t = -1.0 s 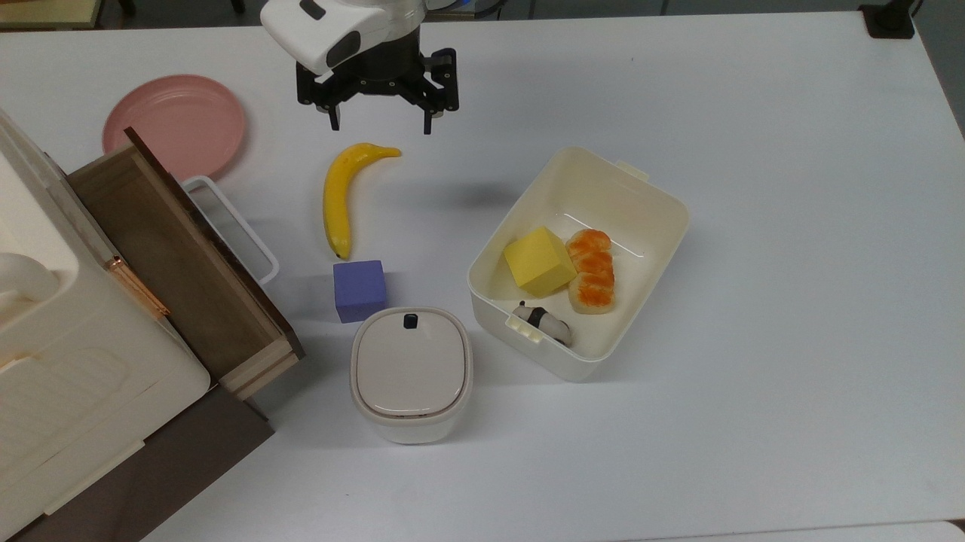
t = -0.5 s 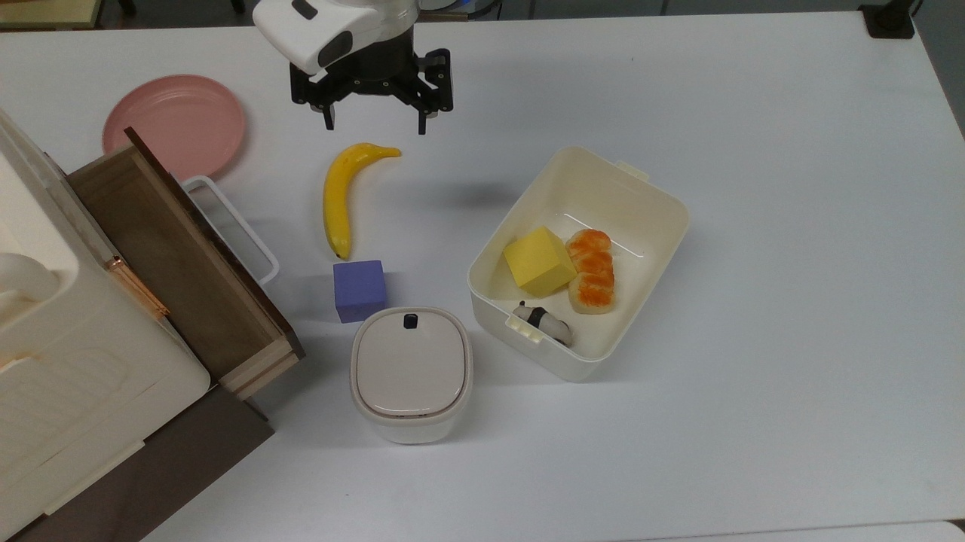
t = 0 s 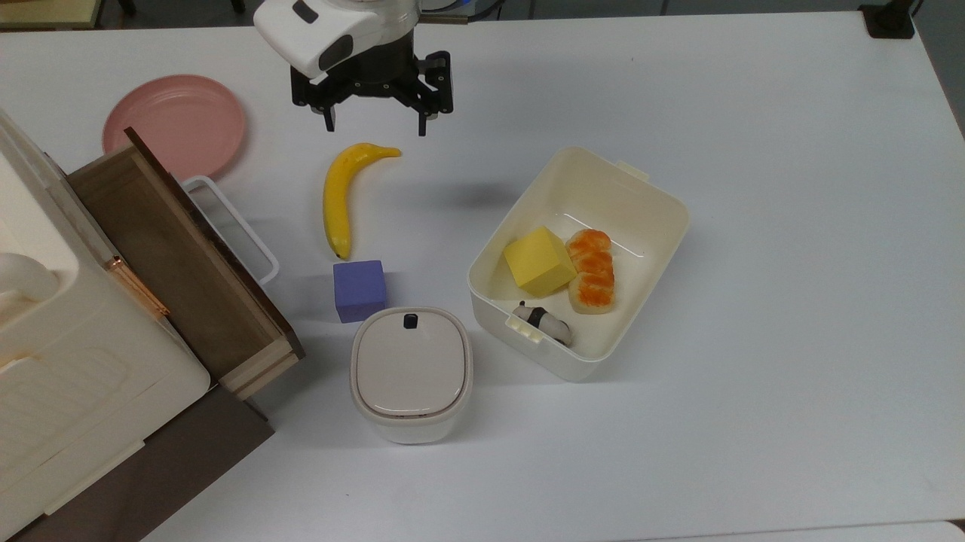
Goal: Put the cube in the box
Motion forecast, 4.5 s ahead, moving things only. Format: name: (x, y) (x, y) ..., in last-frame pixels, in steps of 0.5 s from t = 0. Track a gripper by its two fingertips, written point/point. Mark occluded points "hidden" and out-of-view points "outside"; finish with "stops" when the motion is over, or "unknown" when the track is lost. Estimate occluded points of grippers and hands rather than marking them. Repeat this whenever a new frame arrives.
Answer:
purple cube: (360, 291) (360, 291) (360, 291) (360, 291) (360, 291) (357, 292) (388, 273) (478, 220) (568, 199) (623, 225)
gripper: (334, 124)/(418, 129) (346, 166)/(429, 168) (351, 196)/(430, 196) (340, 251)/(413, 250) (327, 277)/(397, 272) (333, 289)/(386, 284) (319, 269)/(363, 264) (415, 207)/(465, 196) (578, 191)/(626, 176) (564, 197)/(635, 178)

